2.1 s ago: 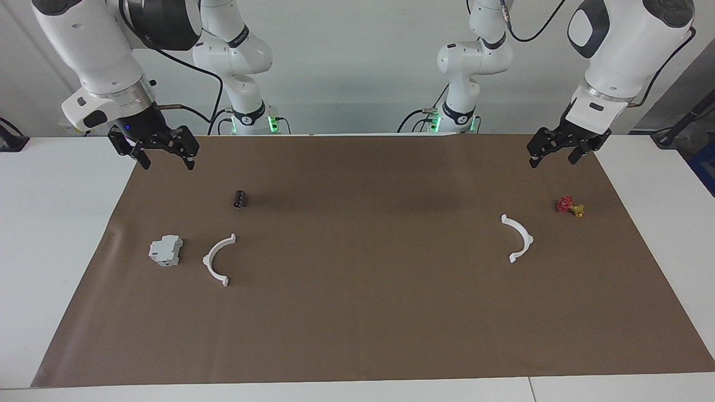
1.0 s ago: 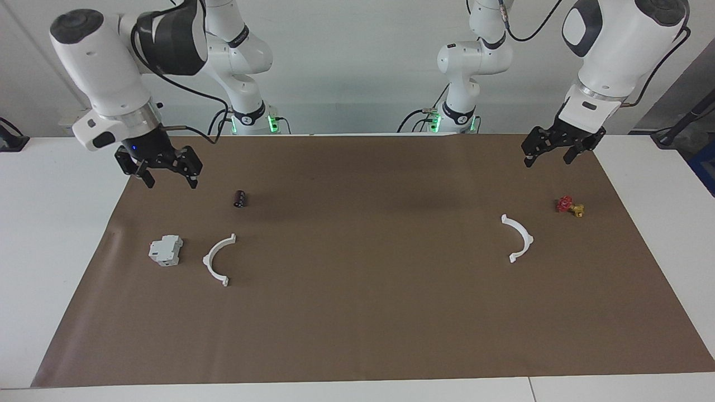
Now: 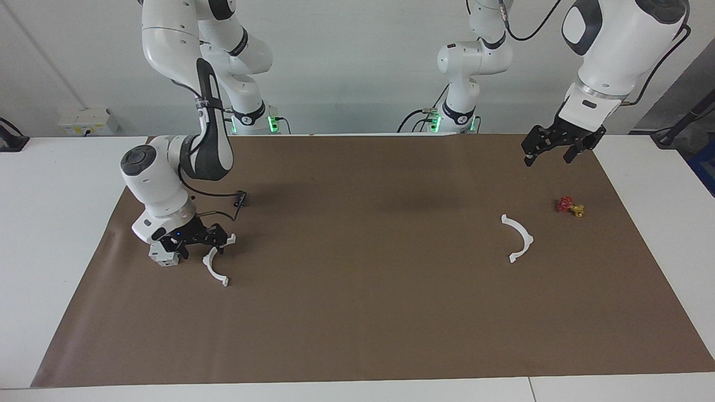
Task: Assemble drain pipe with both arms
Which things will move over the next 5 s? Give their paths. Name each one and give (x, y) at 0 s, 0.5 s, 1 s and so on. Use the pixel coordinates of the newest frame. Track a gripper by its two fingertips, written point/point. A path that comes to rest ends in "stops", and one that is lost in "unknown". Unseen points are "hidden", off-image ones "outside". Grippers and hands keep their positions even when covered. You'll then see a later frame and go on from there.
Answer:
white half-ring pipe clamp: (218, 259) (218, 259) (218, 259) (215, 258) (208, 247) (211, 230) (239, 219) (300, 229) (340, 233) (362, 235) (369, 237)
robot's right gripper: (187, 256)/(220, 252) (189, 257)/(218, 252) (194, 259)/(215, 256) (202, 262)/(209, 261) (194, 246)/(202, 246) (187, 215)/(195, 215) (233, 220)/(241, 220) (297, 232)/(304, 233) (339, 235)/(346, 236) (355, 236)/(362, 236) (355, 238)/(362, 238)

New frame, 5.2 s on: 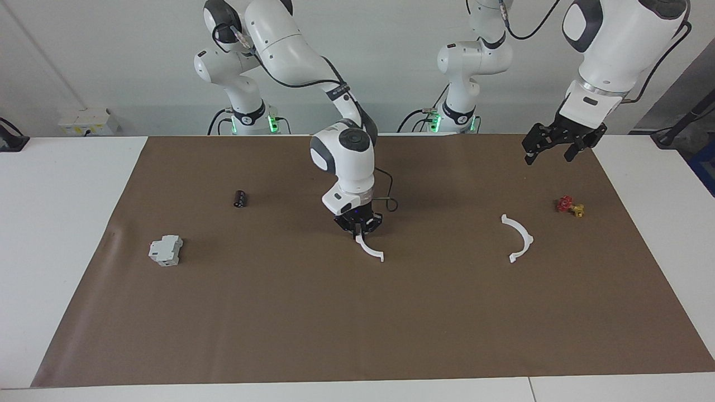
white half-ring pipe clamp: (518, 238) (518, 238) (518, 238) (518, 238) (518, 238) (518, 238) (518, 238) (518, 238) (518, 239) (518, 238) (527, 223)
robot's left gripper: (533, 160)/(570, 156) (533, 160)/(570, 156) (532, 161)/(569, 157) (533, 177)/(567, 172) (532, 207)/(559, 198) (531, 216)/(551, 203) (523, 224)/(540, 209) (511, 235)/(529, 221) (515, 235)/(527, 227) (522, 232)/(523, 231) (530, 219)/(532, 218)
robot's right gripper: (355, 238)/(362, 238) (350, 237)/(365, 238) (316, 226)/(348, 232) (214, 202)/(251, 209) (164, 166)/(203, 172) (154, 162)/(192, 166) stops

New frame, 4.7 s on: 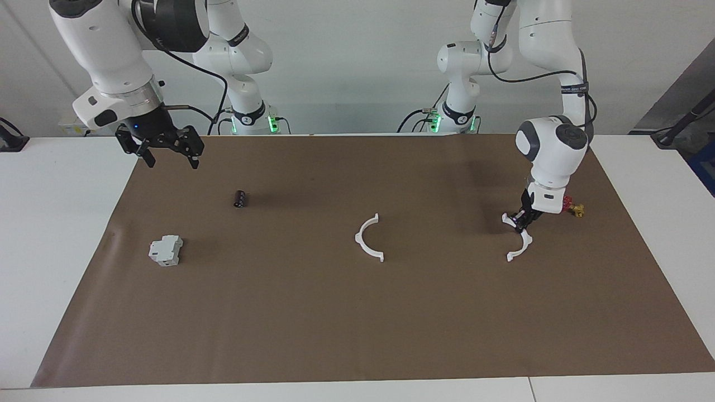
white half-ring pipe clamp: (518, 237) (531, 215) (509, 217) (467, 222) (445, 228) (426, 234) (412, 237) (406, 236) (401, 236) stops
robot's left gripper: (522, 230)/(524, 229) (536, 206)/(537, 205) (513, 208)/(515, 208) (471, 215)/(473, 214) (440, 223)/(442, 222) (429, 224)/(430, 222) (412, 230)/(414, 229) (404, 228)/(405, 226) (402, 229)/(403, 228) stops

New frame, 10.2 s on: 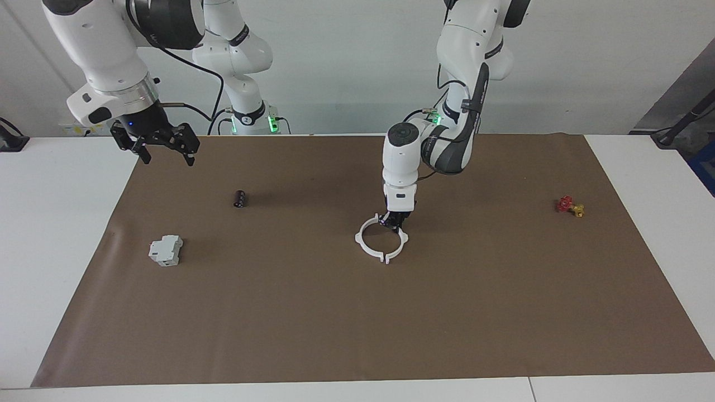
robot's left gripper: (396, 231)/(398, 230) (397, 232)/(399, 231) (397, 232)/(399, 231) (395, 234)/(401, 229) (388, 237)/(408, 221) (392, 237)/(412, 220) (419, 214)/(443, 197) (496, 181)/(526, 167) (545, 151)/(580, 142) (553, 147)/(587, 138) (559, 141)/(597, 138)

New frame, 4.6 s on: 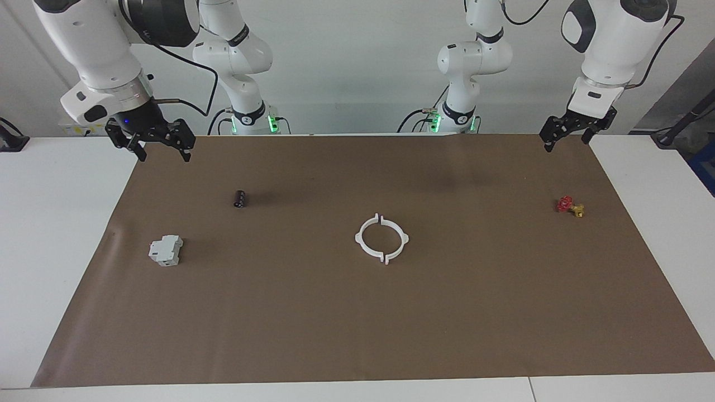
robot's left gripper: (553, 148)/(587, 140) (559, 139)/(597, 138) (547, 151)/(586, 150) (535, 149)/(574, 149) (531, 150)/(569, 147) (540, 151)/(579, 151) (548, 157)/(587, 156) (547, 162)/(585, 161) (546, 161)/(584, 161) (545, 161)/(583, 160) (547, 154)/(586, 154)

